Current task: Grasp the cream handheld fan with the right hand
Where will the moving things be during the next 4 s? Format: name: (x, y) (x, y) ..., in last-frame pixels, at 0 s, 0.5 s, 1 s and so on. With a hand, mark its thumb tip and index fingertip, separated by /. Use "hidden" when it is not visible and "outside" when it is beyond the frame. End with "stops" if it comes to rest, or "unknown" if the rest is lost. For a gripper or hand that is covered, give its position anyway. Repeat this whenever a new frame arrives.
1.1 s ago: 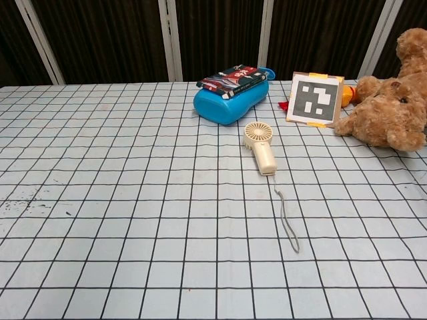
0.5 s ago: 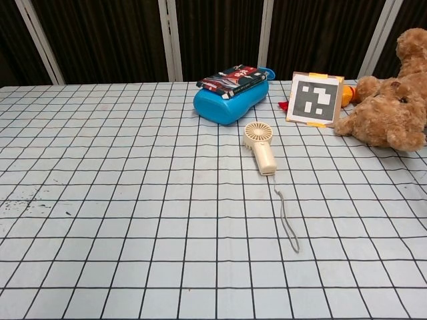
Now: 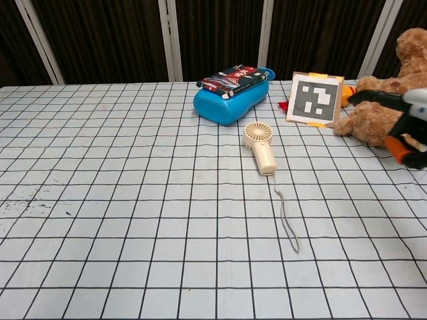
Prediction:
right hand: (387, 138)/(348, 101) (296, 154)/(266, 131) (278, 157)/(255, 138) (282, 158)/(259, 138) (282, 161)/(259, 141) (285, 167)/(261, 143) (284, 167)/(260, 143) (298, 145)/(273, 119) (363, 119)/(331, 77)

